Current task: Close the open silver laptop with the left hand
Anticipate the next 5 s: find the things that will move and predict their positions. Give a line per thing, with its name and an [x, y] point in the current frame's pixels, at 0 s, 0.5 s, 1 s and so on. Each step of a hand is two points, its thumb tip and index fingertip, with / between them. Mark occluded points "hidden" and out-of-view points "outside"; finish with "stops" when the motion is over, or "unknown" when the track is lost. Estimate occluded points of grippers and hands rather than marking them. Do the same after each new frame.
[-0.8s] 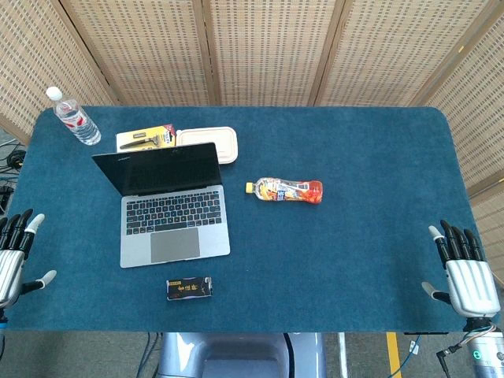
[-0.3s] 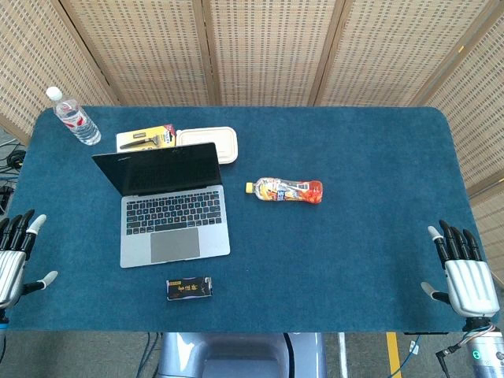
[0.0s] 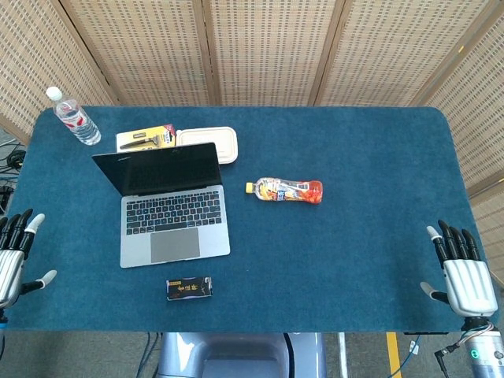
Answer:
left robot hand: [55, 272]/[43, 215] [55, 273]/[43, 217] [69, 256]/[59, 205] [83, 230]/[81, 186] [101, 198]/[112, 159] [121, 178]/[136, 146] [134, 170]/[149, 145] [137, 167]/[149, 146] [133, 166]/[145, 146] [132, 167]/[145, 148] [133, 169]/[146, 152]

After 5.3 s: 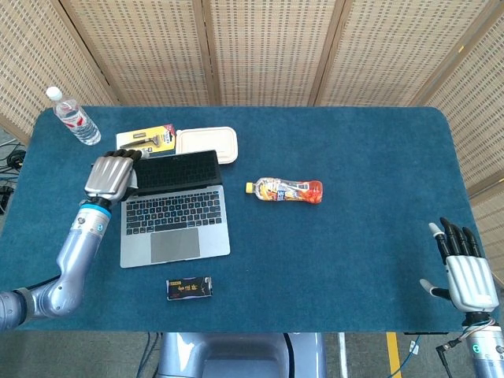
silver laptop: [169, 208] [170, 213] [173, 223] stops
left robot hand: [134, 171]/[148, 155] [135, 175]/[150, 165] [139, 188]/[149, 190] [147, 200]/[155, 206] [154, 210]/[161, 218] [160, 222]/[165, 229] [166, 232]/[171, 239] [170, 241]/[175, 244] [172, 245]/[178, 245] [174, 247]/[181, 244] [171, 248]/[179, 241]

